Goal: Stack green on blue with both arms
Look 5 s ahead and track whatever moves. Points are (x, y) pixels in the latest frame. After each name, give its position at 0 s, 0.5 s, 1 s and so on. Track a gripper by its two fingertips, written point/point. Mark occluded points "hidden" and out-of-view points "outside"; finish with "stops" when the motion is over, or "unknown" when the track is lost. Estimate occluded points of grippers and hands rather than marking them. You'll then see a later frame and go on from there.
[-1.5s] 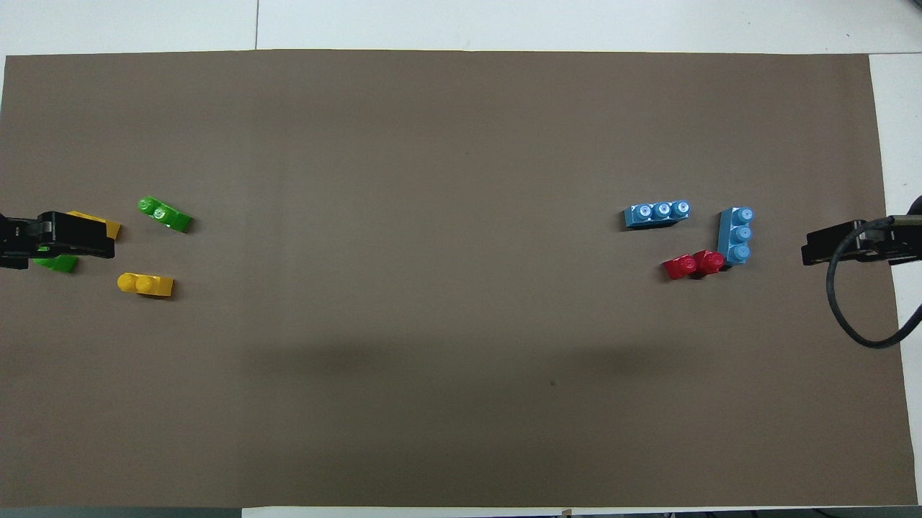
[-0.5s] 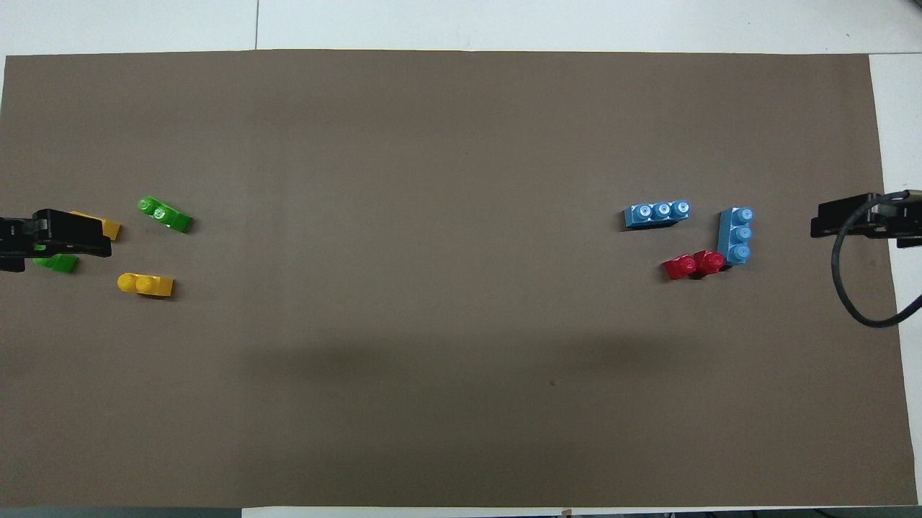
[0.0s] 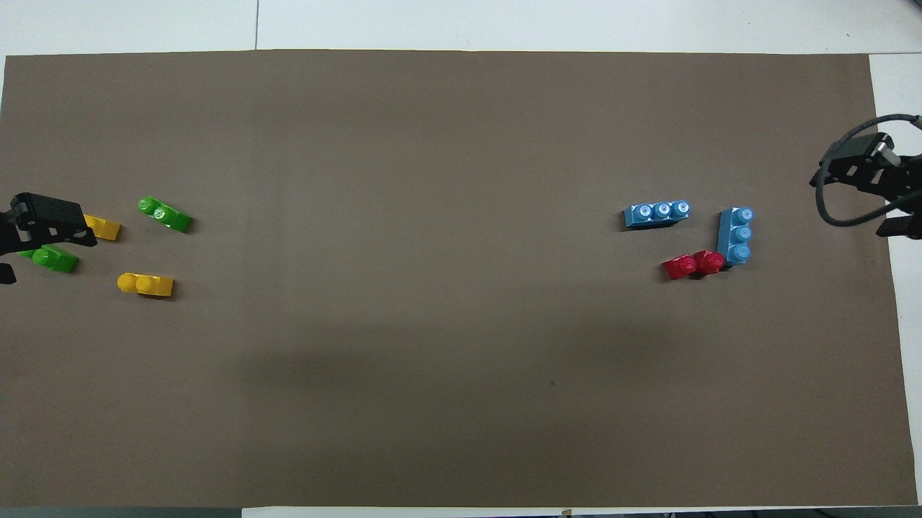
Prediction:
robot's left gripper: (85, 236)/(9, 271) (94, 225)/(33, 272) (110, 202)/(62, 251) (128, 181)/(96, 232) (146, 176)/(119, 225) (161, 179)/(135, 224) (149, 181)/(124, 227) (154, 180)/(131, 225) (160, 184)/(138, 229) (162, 187)/(143, 229) (162, 195)/(150, 221)
robot's right gripper: (880, 224)/(818, 177) (845, 222)/(812, 159) (782, 220)/(762, 159) (729, 218)/(710, 163) (714, 222)/(697, 171) (699, 236)/(687, 186) (699, 231)/(689, 181) (685, 231)/(679, 181) (674, 232)/(668, 183) (675, 236)/(670, 187) (673, 234)/(669, 194)

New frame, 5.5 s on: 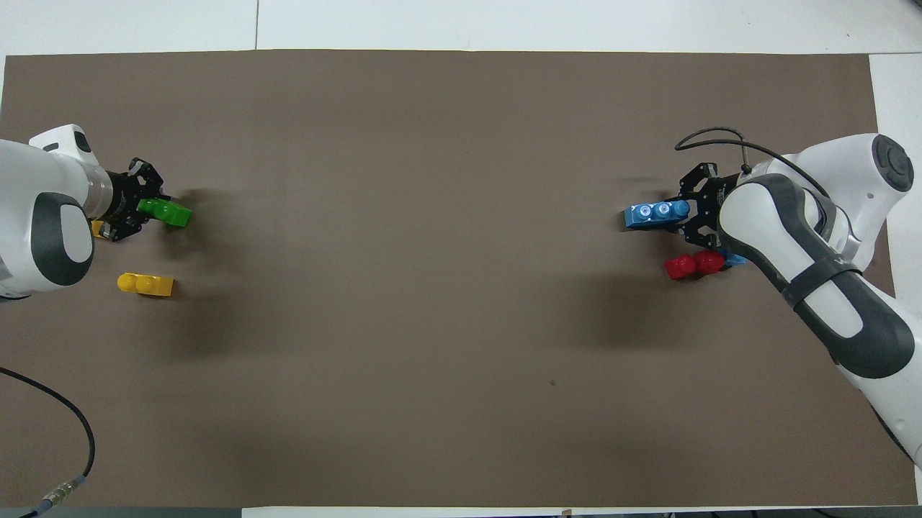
green toy brick: (166, 211) (170, 203) (184, 206) (210, 210) (233, 219) (274, 223) (295, 230) (358, 258) (399, 272) hidden hidden
blue toy brick: (657, 214) (659, 216) (662, 218) (652, 210) (601, 194) (503, 227) (480, 252) (474, 273) stops
robot's left gripper: (161, 196)/(154, 212) (168, 188)/(159, 205) (183, 192)/(175, 210) (209, 199)/(201, 219) (240, 207)/(237, 230) (266, 213)/(265, 235) (312, 234)/(310, 257) (350, 250)/(351, 272) (384, 262)/(385, 283) (412, 266)/(414, 287) (438, 272)/(440, 291)
robot's right gripper: (671, 227)/(668, 202) (671, 223)/(669, 205) (677, 224)/(673, 207) (662, 206)/(658, 186) (572, 219)/(569, 198) (518, 243)/(517, 222) (484, 279)/(482, 259) (490, 285)/(489, 267) stops

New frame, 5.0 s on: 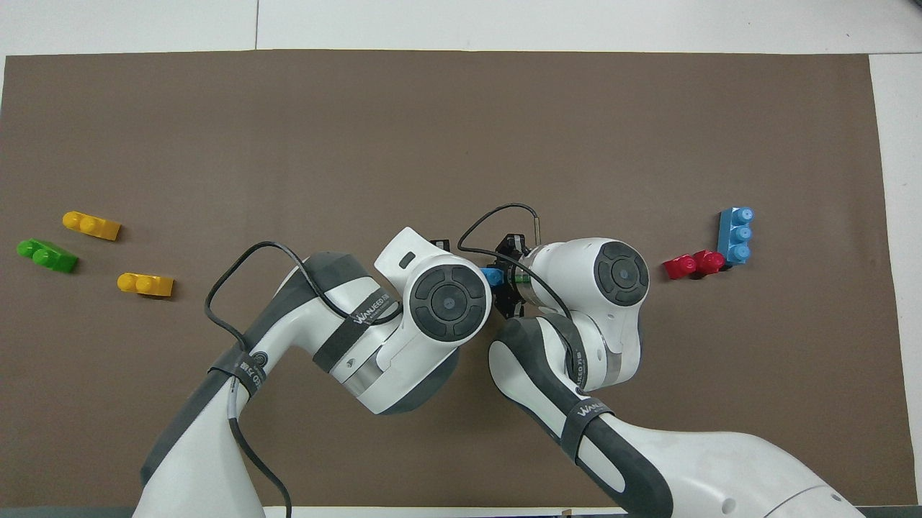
robot's left gripper: (439, 272)/(440, 292) (447, 271)/(448, 290) (449, 267)/(451, 287) (451, 265)/(452, 284) (447, 253)/(448, 288) (434, 229)/(436, 283) (401, 218)/(403, 276) (362, 208)/(357, 269) (304, 194)/(290, 258) (213, 185)/(184, 249) (164, 193)/(113, 244)
robot's right gripper: (491, 286)/(491, 268) (491, 286)/(491, 268) (491, 286)/(491, 268) (491, 286)/(491, 268) (491, 286)/(491, 268) (495, 297)/(496, 256) (517, 291)/(519, 247) (579, 270)/(572, 219) (664, 250)/(629, 203) (763, 231)/(699, 210) (849, 221)/(776, 225)

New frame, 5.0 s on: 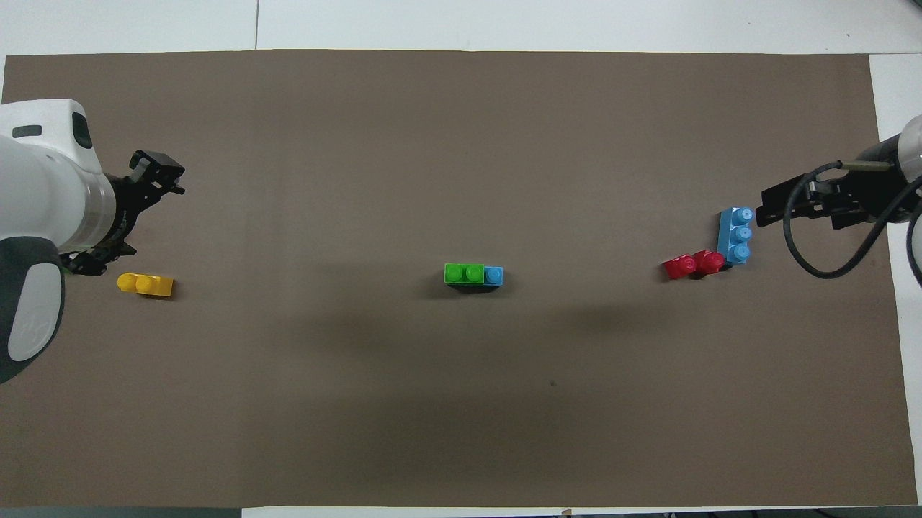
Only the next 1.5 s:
robot's left gripper: (163, 193)/(112, 244) (150, 219)/(77, 243) (133, 239)/(57, 239) (135, 230)/(63, 234)
robot's right gripper: (849, 221)/(776, 225) (877, 227)/(799, 232) (882, 227)/(802, 235) (884, 226)/(804, 235)

